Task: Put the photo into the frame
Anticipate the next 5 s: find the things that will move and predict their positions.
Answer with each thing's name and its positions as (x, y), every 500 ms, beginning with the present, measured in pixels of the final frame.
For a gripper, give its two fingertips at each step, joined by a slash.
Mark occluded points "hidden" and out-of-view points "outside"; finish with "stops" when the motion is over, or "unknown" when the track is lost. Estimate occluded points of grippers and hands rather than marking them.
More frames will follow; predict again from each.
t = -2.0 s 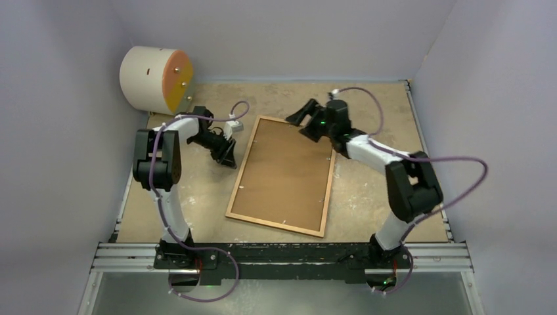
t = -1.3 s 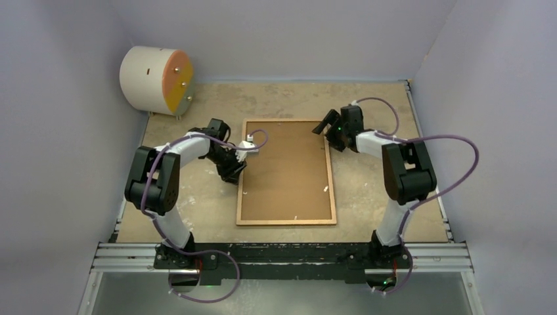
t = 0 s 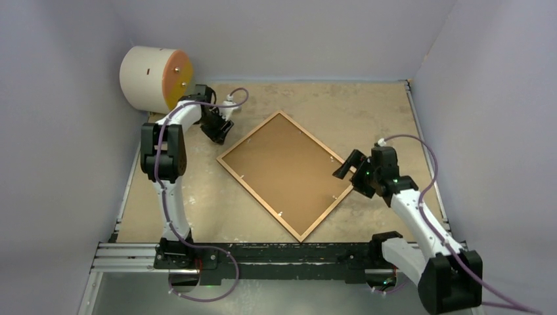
robot's left gripper: (216, 137)/(223, 143) (219, 148)/(224, 156) (227, 177)/(228, 186) (229, 179)/(231, 184) (231, 184)/(233, 186) (232, 184)/(233, 186) (231, 185)/(233, 186) (231, 185)/(233, 186) (231, 185)/(233, 186) (231, 185)/(232, 186) (224, 175)/(229, 183)
robot's right gripper: (334, 174)/(352, 186) (328, 185)/(345, 198) (339, 160)/(357, 172) (299, 148)/(314, 157) (249, 160)/(260, 164) (236, 166)/(247, 169) (235, 166)/(245, 169) (233, 167)/(243, 170) (232, 166)/(242, 169) (232, 167)/(242, 169) (256, 180)/(271, 174)

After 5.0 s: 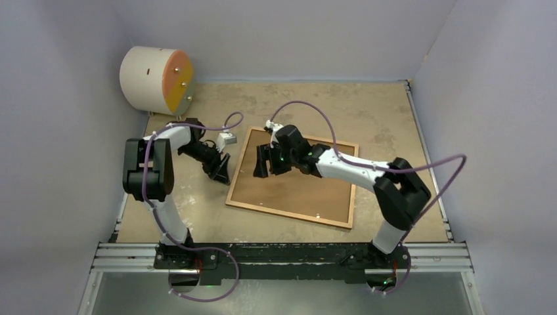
wooden picture frame: (296, 176) (296, 176) (296, 174) (293, 171) (288, 167) (287, 163) (284, 161) (283, 160) (282, 157) (282, 154) (281, 151)
robot's left gripper: (225, 176)/(230, 183) (217, 169)/(223, 179) (215, 167)/(221, 179) (210, 162)/(217, 173) (203, 152)/(211, 172) (215, 129)/(215, 153) (233, 129)/(225, 147) (230, 135)/(228, 140) (231, 132)/(229, 137) stops
robot's right gripper: (254, 175)/(268, 171) (276, 217)/(288, 205) (282, 215)/(289, 206) (266, 197)/(266, 196) (249, 175)/(250, 175) (248, 163)/(248, 163) (244, 161)/(244, 161) (243, 157)/(247, 156) (245, 169)/(265, 152) (262, 180)/(276, 163) (268, 173)/(273, 166)

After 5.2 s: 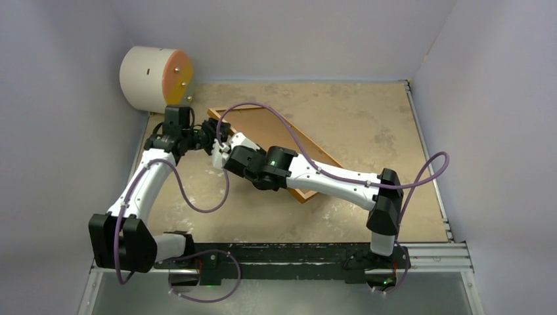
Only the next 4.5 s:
wooden picture frame: (280, 149) (271, 138) (273, 144) (276, 150) (278, 157) (277, 164) stops
robot's left gripper: (231, 125)/(229, 134) (195, 75)/(208, 103) (185, 81)/(201, 105) (190, 120)/(205, 137) (193, 146)/(208, 161) (190, 147)/(208, 159) (184, 152)/(207, 157) (195, 152)/(218, 160) (195, 141)/(219, 149) (196, 143)/(219, 151)
robot's right gripper: (270, 167)/(274, 163) (257, 134)/(262, 130) (303, 109)/(309, 110) (316, 147)/(320, 149) (311, 168)/(318, 172) (313, 169)/(330, 177) (356, 142)/(378, 153) (367, 150)/(390, 160) (361, 144)/(384, 150) (361, 143)/(385, 148)

